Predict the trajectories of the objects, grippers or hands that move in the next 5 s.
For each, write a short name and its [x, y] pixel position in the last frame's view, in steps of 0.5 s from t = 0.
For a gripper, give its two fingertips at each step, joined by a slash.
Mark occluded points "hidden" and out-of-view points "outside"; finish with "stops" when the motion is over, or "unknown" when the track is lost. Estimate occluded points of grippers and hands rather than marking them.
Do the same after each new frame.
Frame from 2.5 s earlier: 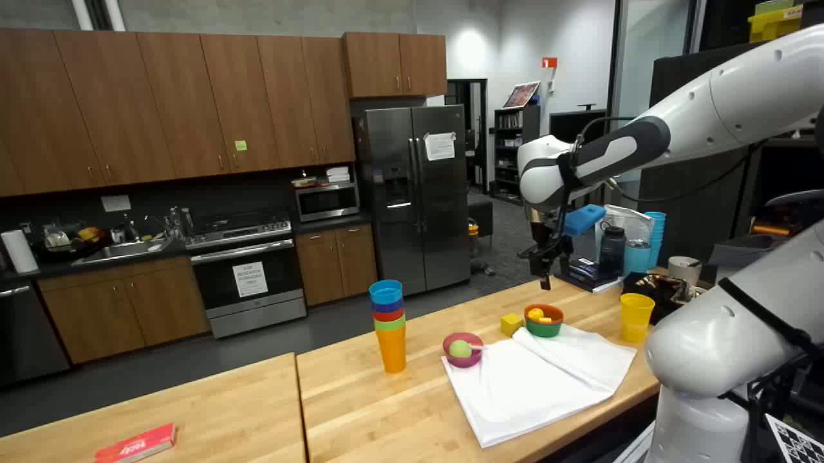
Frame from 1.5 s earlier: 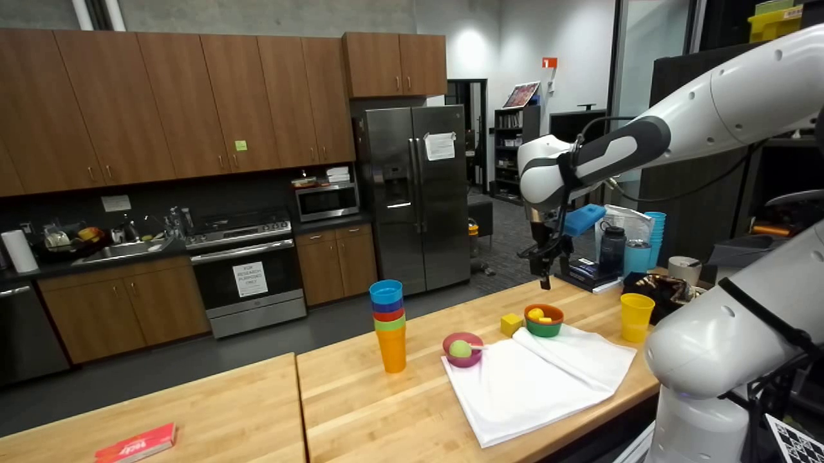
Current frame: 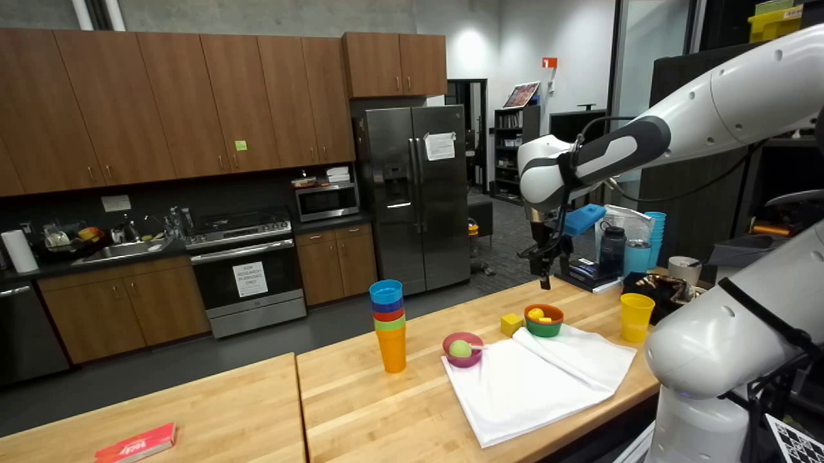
gripper: [565, 274]/[547, 289] [565, 274]/[547, 289] [565, 274]/[547, 289] [556, 263]/[541, 280] [535, 253]/[531, 269] [533, 257]/[531, 273] [494, 279]/[494, 294] [459, 272]/[448, 283] [455, 272]/[442, 283] [455, 272]/[442, 283] [449, 272]/[426, 282]

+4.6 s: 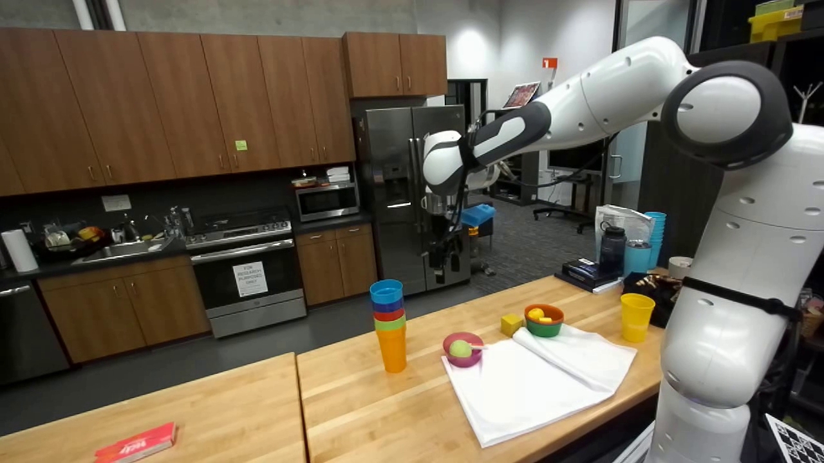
gripper: [455, 272]/[441, 284] [449, 272]/[425, 282] [449, 274]/[422, 283] [449, 274]/[422, 283] [445, 281]/[419, 288] [434, 278]/[402, 277] [419, 280]/[389, 272] [413, 287]/[383, 281] [409, 293]/[391, 292] [401, 295]/[400, 295] [399, 292]/[397, 292]

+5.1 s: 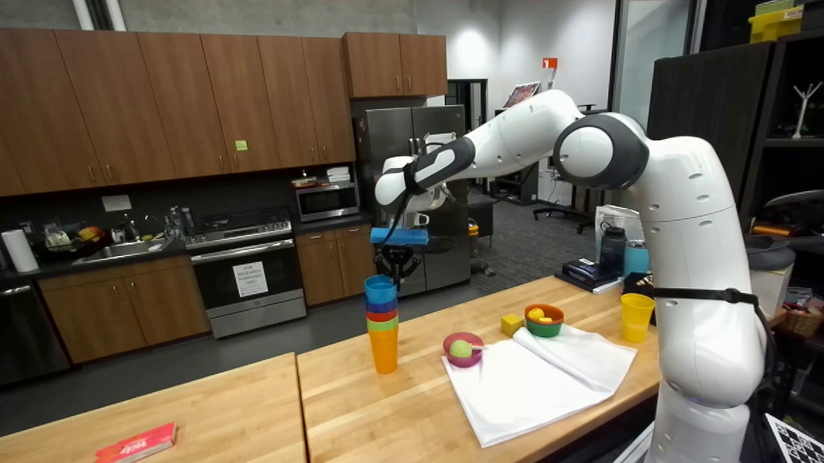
light blue cup: [381, 304] [381, 290] [384, 264] [397, 242] [424, 248] [447, 257] [465, 268] [479, 281] [488, 295] [493, 308] [495, 320]
gripper: [398, 290]/[397, 290] [399, 279]/[397, 279] [403, 252]/[401, 252] [416, 233]/[414, 232] [443, 236]/[442, 235] [461, 252]/[460, 251] [478, 264]/[477, 263] [494, 276]/[493, 275] [502, 288]/[501, 288] [503, 305]/[502, 305] [507, 312]/[499, 310]

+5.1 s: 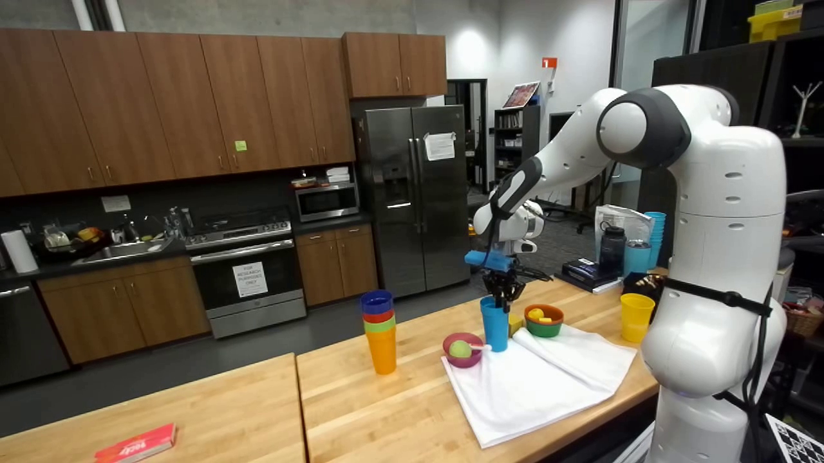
gripper: [507, 312]/[499, 310] [508, 313]/[498, 310] [509, 306]/[486, 301] [503, 288]/[473, 285] [484, 285]/[455, 284] [453, 294]/[424, 291] [438, 293]/[407, 295] [438, 293]/[407, 296] [436, 287]/[406, 293] [421, 276]/[392, 285] [406, 277]/[378, 283]

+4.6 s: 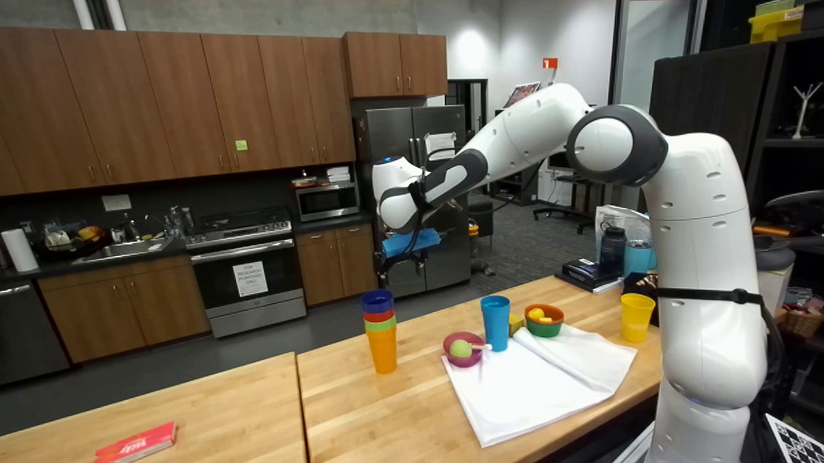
gripper: [417, 274]/[389, 283] [404, 281]/[376, 286] [401, 297]/[375, 301] [392, 301]/[382, 303] [390, 303]/[387, 303] [394, 303]/[388, 304] [396, 302]/[385, 305] [401, 299]/[377, 306] [403, 300]/[376, 310] [402, 298]/[376, 310] [396, 290]/[369, 300]

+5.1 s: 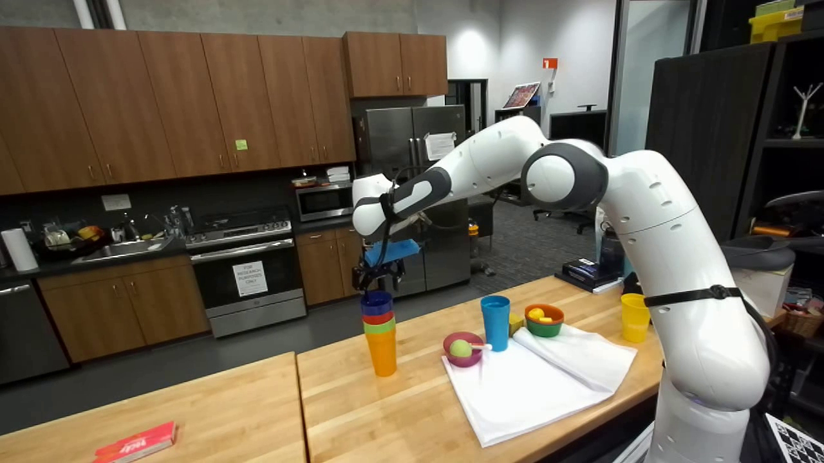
dark blue cup: [379, 320] [379, 320] [378, 320] [376, 319] [373, 317] [369, 314] [362, 303] [354, 273] [366, 247] [392, 263] [410, 298]
stack of red, green and orange cups: [381, 340] [381, 340] [380, 339] [378, 339] [375, 339] [371, 340] [365, 340] stops
gripper: [395, 290]/[368, 299] [395, 288]/[367, 296] [399, 291]/[372, 297] [394, 296]/[383, 299] [388, 299]/[387, 299] [384, 299]/[383, 299] [378, 287]/[377, 287] [370, 255]/[369, 255] [380, 228]/[379, 228] [412, 245]/[411, 245] [427, 285]/[426, 285]

